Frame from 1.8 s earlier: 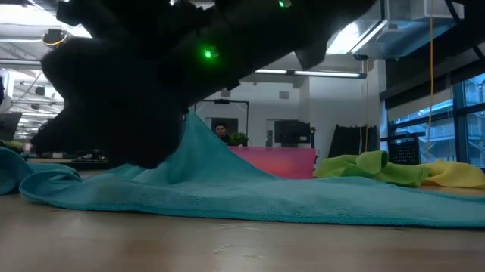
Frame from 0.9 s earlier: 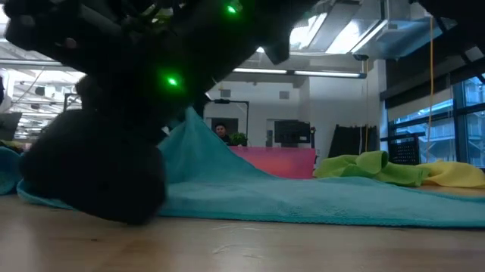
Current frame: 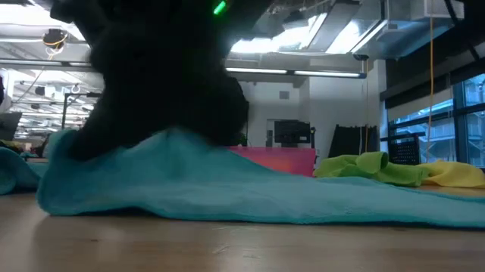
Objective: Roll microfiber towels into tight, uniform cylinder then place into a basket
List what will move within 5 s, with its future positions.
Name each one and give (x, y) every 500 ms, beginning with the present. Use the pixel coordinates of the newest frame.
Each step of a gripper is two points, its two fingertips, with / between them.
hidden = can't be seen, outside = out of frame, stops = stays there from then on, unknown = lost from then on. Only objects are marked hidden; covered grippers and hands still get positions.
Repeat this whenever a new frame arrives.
teal microfiber towel: (246, 187) (289, 207) (278, 209) (277, 210) (269, 201) (253, 185) (246, 178) stops
left gripper: (176, 134)/(180, 130) (122, 110)/(128, 106) (102, 115)/(108, 109) (108, 116)/(114, 110) (107, 114)/(113, 108) (107, 110)/(113, 105) (113, 114)/(118, 109) (124, 125)/(129, 120) (133, 135)/(139, 129) (134, 135)/(140, 129) (127, 133)/(136, 127)
right gripper: (74, 160)/(68, 153) (271, 176)/(280, 167) (376, 192)/(355, 188) (450, 154)/(406, 156) (423, 131)/(397, 136) (382, 162)/(368, 161) (367, 172)/(358, 168) (374, 164)/(366, 161) (378, 159)/(371, 155) (361, 170)/(354, 163) (349, 177)/(341, 169)

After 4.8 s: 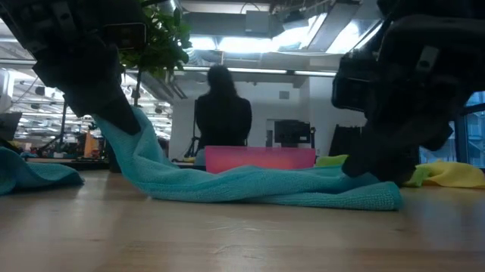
teal microfiber towel: (246, 178) (245, 180) (244, 181) (242, 183) (259, 164) (270, 163) (274, 168) (276, 169) (279, 170) (281, 168) (277, 165)
left gripper: (134, 134)/(140, 128) (114, 131)/(126, 125) (93, 127)/(112, 121) (73, 123)/(99, 118) (37, 147)/(77, 133) (54, 179)/(92, 160) (109, 189)/(120, 172) (138, 186)/(136, 173) (149, 188)/(148, 177) (155, 188)/(155, 180) (147, 178)/(149, 171)
right gripper: (350, 177)/(343, 168) (346, 177)/(339, 169) (342, 178)/(334, 170) (337, 178)/(330, 171) (324, 129)/(318, 123) (309, 124)/(304, 119) (303, 138)/(299, 133) (302, 140)/(298, 135) (301, 138)/(296, 134) (294, 128)/(290, 123) (294, 116)/(289, 110)

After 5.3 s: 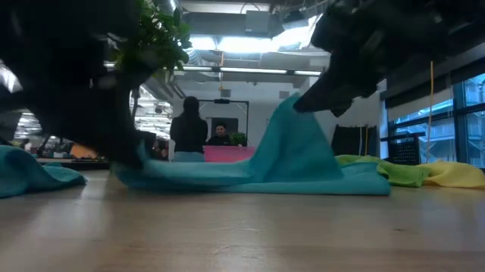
teal microfiber towel: (273, 165) (275, 165) (278, 171) (282, 184) (296, 183) (299, 184) (292, 185) (283, 180) (278, 179) (281, 185) (282, 186)
left gripper: (138, 169)/(142, 162) (131, 116)/(137, 110) (140, 114)/(146, 108) (165, 172)/(170, 169) (177, 159)/(182, 155) (192, 158)/(198, 155) (201, 161)/(206, 158) (199, 151)/(204, 147) (196, 151)/(202, 147) (197, 155)/(204, 150) (223, 114)/(231, 112)
right gripper: (299, 113)/(293, 107) (391, 99)/(385, 92) (422, 110)/(416, 104) (377, 151)/(372, 146) (391, 149)/(385, 144) (390, 164)/(385, 160) (379, 175)/(375, 170) (369, 162)/(364, 158) (368, 163)/(364, 159) (367, 164)/(362, 159) (346, 130)/(341, 126)

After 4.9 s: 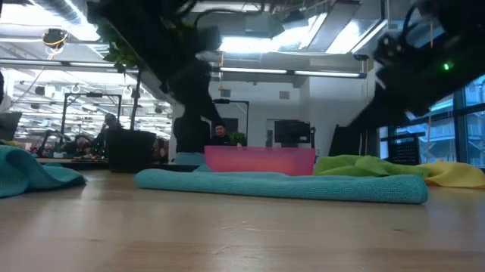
teal microfiber towel: (282, 186) (282, 186) (282, 186) (282, 186) (282, 186) (282, 186) (282, 186) (282, 186) (287, 189) (292, 192) (296, 194)
left gripper: (214, 123)/(221, 121) (259, 79)/(268, 74) (236, 111)/(243, 105) (232, 118)/(238, 113) (227, 121)/(233, 117) (221, 122)/(228, 118) (205, 148)/(211, 144) (186, 179)/(192, 176) (172, 177)/(179, 175) (158, 175)/(165, 174) (174, 150)/(180, 148)
right gripper: (351, 133)/(346, 129) (328, 119)/(322, 114) (321, 119)/(317, 113) (309, 117)/(304, 112) (308, 122)/(303, 117) (315, 131)/(310, 127) (330, 154)/(325, 151) (347, 181)/(341, 178) (359, 181)/(351, 178) (371, 181)/(361, 177) (355, 168)/(347, 164)

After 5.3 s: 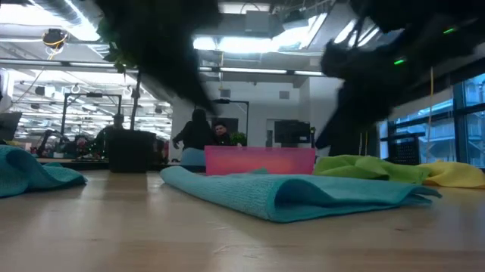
teal microfiber towel: (296, 194) (296, 194) (289, 194) (281, 193) (263, 190) (259, 190) (259, 190) (259, 190) (259, 190) (262, 189) (266, 189)
left gripper: (209, 113)/(214, 111) (234, 176)/(241, 171) (212, 188)/(223, 181) (187, 195)/(201, 187) (151, 182)/(162, 179) (136, 168)/(155, 166) (127, 154)/(155, 152) (126, 172)/(156, 157) (127, 197)/(157, 167) (149, 202)/(171, 170) (162, 202)/(168, 185)
right gripper: (321, 149)/(315, 144) (271, 162)/(265, 158) (272, 171)/(267, 167) (278, 179)/(272, 175) (299, 180)/(292, 176) (302, 152)/(296, 148) (301, 117)/(296, 112) (301, 110)/(296, 105) (301, 110)/(296, 105) (301, 110)/(296, 105) (314, 105)/(309, 99)

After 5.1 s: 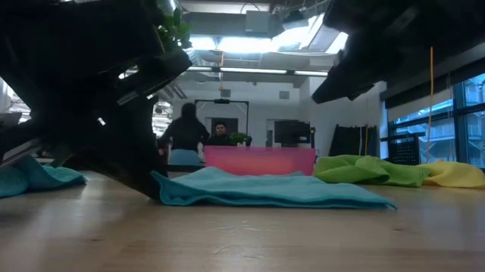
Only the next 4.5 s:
teal microfiber towel: (267, 190) (261, 182) (256, 172) (253, 164) (252, 165) (253, 165) (249, 170) (246, 179) stops
left gripper: (164, 202)/(167, 189) (176, 172)/(181, 163) (181, 147)/(187, 141) (181, 140)/(187, 134) (187, 143)/(193, 137) (185, 145)/(191, 138) (168, 146)/(178, 141) (131, 149)/(153, 147) (133, 188)/(150, 163) (139, 203)/(151, 175)
right gripper: (318, 104)/(312, 97) (349, 128)/(325, 131) (367, 151)/(333, 148) (358, 178)/(327, 147) (343, 203)/(319, 154) (344, 205)/(332, 162) (334, 192)/(335, 183) (320, 181)/(315, 173) (318, 183)/(312, 176) (319, 185)/(313, 179)

